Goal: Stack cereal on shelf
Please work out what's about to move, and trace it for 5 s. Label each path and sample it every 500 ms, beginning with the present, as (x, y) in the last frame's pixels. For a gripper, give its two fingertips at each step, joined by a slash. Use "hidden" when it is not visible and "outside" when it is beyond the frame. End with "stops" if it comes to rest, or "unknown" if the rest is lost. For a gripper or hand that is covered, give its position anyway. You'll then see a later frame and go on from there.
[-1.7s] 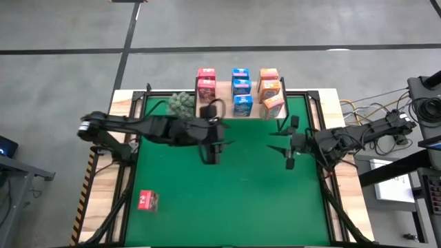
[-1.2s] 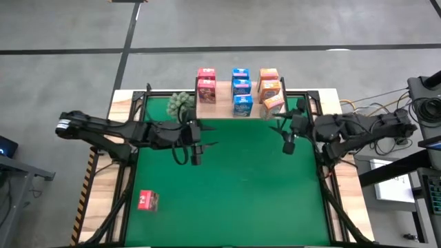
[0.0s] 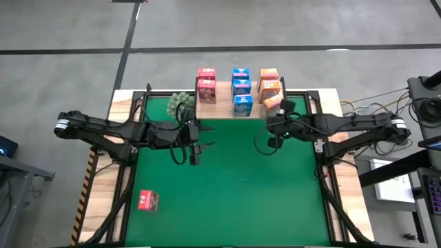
robot's right gripper: (267, 119)/(267, 119) (264, 115)/(264, 114) (269, 117)/(269, 116) (266, 114)/(266, 114) (267, 113)/(267, 113) (268, 115)/(268, 115) (272, 115)/(272, 115) (272, 112)/(272, 112) (265, 108)/(265, 107) (258, 97)/(258, 97) (262, 94)/(262, 94)

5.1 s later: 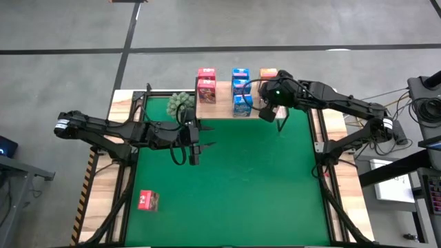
robot's right gripper: (262, 94)/(262, 94) (263, 93)/(263, 93) (263, 93)/(263, 93) (262, 94)/(262, 94) (264, 92)/(264, 92) (283, 90)/(283, 90) (282, 95)/(282, 95) (284, 97)/(284, 97) (275, 88)/(275, 88) (272, 95)/(272, 95) (273, 94)/(273, 94)

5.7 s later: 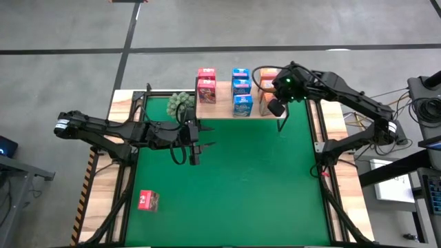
pink cereal box: (148, 200) (148, 200) (148, 200) (148, 200) (148, 200) (148, 200) (148, 200) (148, 200) (151, 198) (170, 177) (190, 150)
robot's left gripper: (214, 129)/(216, 140) (211, 131)/(214, 142) (185, 146)/(190, 153) (164, 177)/(172, 183) (138, 197)/(149, 201) (138, 197)/(151, 200) (140, 197)/(151, 200) (141, 197)/(150, 200) (141, 198)/(150, 201) (169, 176)/(175, 184) (191, 137)/(193, 147)
robot's right gripper: (273, 94)/(273, 94) (273, 94)/(273, 94) (265, 101)/(265, 101) (261, 119)/(261, 119) (258, 124)/(258, 124) stops

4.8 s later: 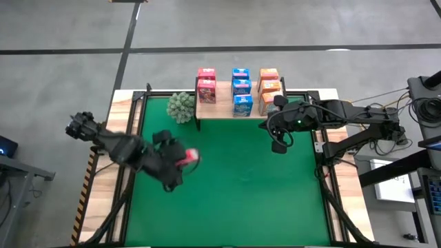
pink cereal box: (187, 158) (194, 139) (201, 121) (208, 103) stops
robot's left gripper: (183, 155)/(186, 165) (204, 119)/(203, 129) (208, 104)/(207, 113) (206, 99)/(206, 109) (207, 99)/(207, 109) (207, 97)/(207, 109) (201, 86)/(201, 99) (197, 103)/(197, 113) (192, 103)/(194, 110) (193, 106)/(193, 108) (192, 104)/(192, 105)
robot's right gripper: (258, 127)/(258, 127) (259, 127)/(259, 127) (259, 127)/(259, 127) (260, 127)/(260, 127) (259, 127)/(259, 127) (259, 127)/(259, 127) (257, 127)/(257, 127) (249, 123)/(249, 123) (238, 105)/(238, 105) (221, 93)/(221, 93) (220, 92)/(220, 92)

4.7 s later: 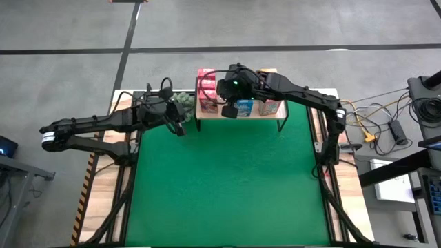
robot's left gripper: (192, 105)/(193, 107) (193, 102)/(193, 104) (195, 96)/(196, 98) (199, 97)/(200, 98) (197, 98)/(198, 99) (199, 100)/(200, 102) (196, 101)/(197, 103) (194, 100)/(195, 102) (192, 102)/(193, 103) (191, 105)/(192, 107) (191, 106)/(192, 107)
robot's right gripper: (219, 92)/(219, 92) (220, 92)/(220, 92) (220, 93)/(220, 93) (221, 95)/(221, 95) (220, 96)/(220, 96) (219, 97)/(219, 97) (218, 99)/(218, 99) (217, 99)/(217, 99) (216, 99)/(216, 99) (221, 90)/(221, 90) (220, 82)/(220, 82)

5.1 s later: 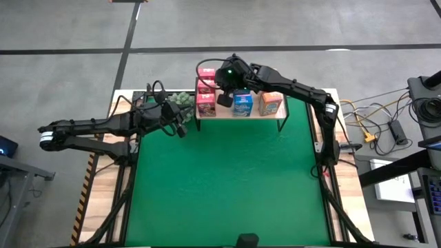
robot's left gripper: (191, 106)/(192, 107) (191, 106)/(192, 107) (191, 106)/(192, 107) (185, 113)/(186, 115) (179, 124)/(179, 126) (175, 128)/(176, 130) (174, 129)/(174, 131) (172, 134)/(172, 136) (174, 143)/(174, 144) stops
robot's right gripper: (219, 82)/(219, 82) (217, 82)/(217, 82) (218, 81)/(218, 81) (221, 95)/(221, 95) (238, 116)/(238, 116) (261, 127)/(261, 127) (273, 133)/(273, 133) (284, 134)/(284, 134) (279, 141)/(279, 141) stops

